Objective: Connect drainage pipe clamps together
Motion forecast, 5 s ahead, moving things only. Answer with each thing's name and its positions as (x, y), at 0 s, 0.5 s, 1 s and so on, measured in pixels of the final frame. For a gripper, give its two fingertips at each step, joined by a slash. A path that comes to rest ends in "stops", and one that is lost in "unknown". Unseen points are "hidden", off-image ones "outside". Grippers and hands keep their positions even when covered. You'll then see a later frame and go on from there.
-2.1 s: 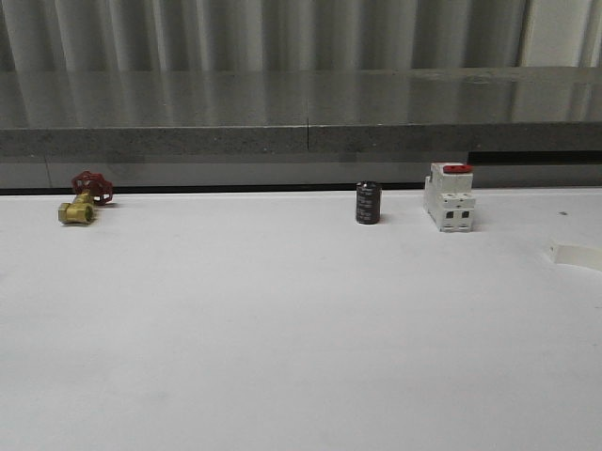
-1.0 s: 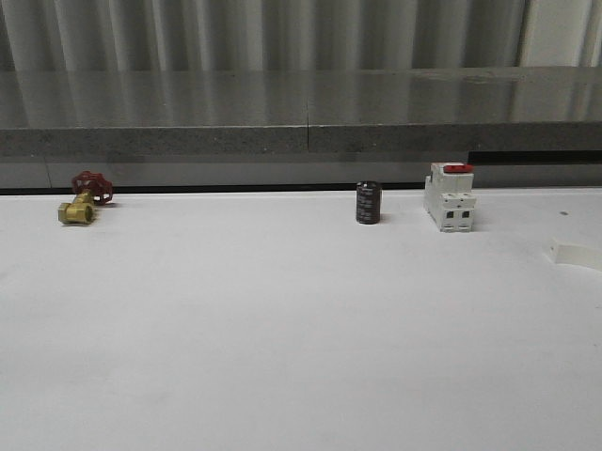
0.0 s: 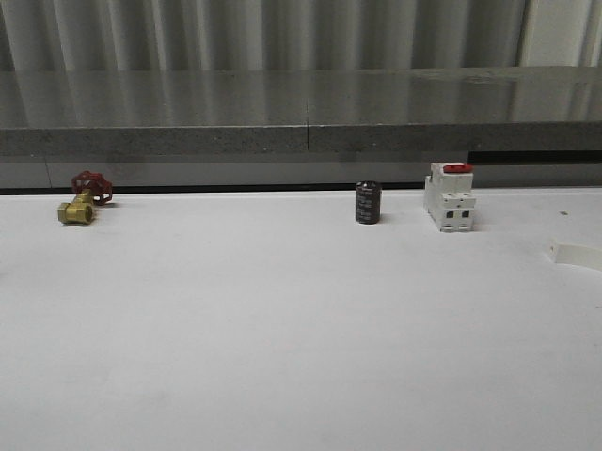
white half-ring pipe clamp: hidden hidden hidden hidden hidden (142, 239) (191, 269) (204, 278) stops
robot's left gripper: outside outside outside outside outside (136, 253)/(151, 250) (166, 274)/(185, 271) (158, 241)/(190, 237) (59, 129)/(59, 128) outside outside

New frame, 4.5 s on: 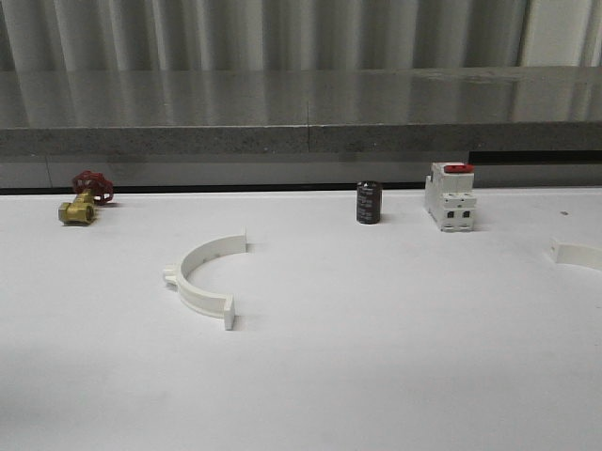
white half-ring pipe clamp: (589, 261) (589, 261) (589, 261) (589, 261) (589, 261) (588, 260) (585, 254) (581, 248) (538, 247) (436, 254) (333, 260)
robot's right gripper: outside outside outside outside outside outside outside outside (579, 259)/outside (448, 210)/(474, 212) (332, 240)/(354, 240)

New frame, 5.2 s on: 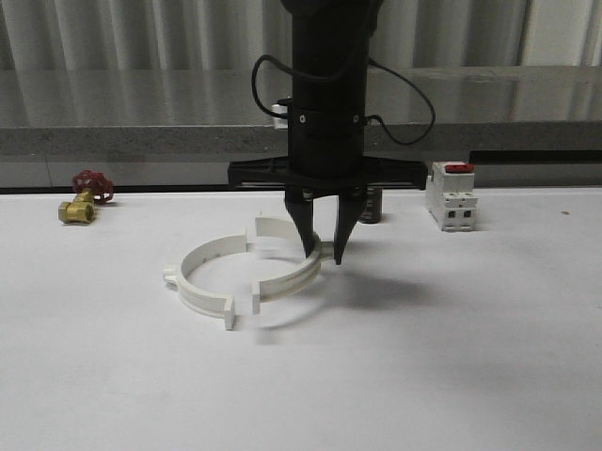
white half-ring pipe clamp: (292, 263) (284, 269) (277, 275) (271, 279) stops
robot's right gripper: (312, 259)/(334, 259) (300, 284)/(321, 285) (292, 278)/(316, 280) (278, 246)/(325, 245) (365, 187)/(365, 187) (547, 127)/(547, 127) outside outside outside outside outside

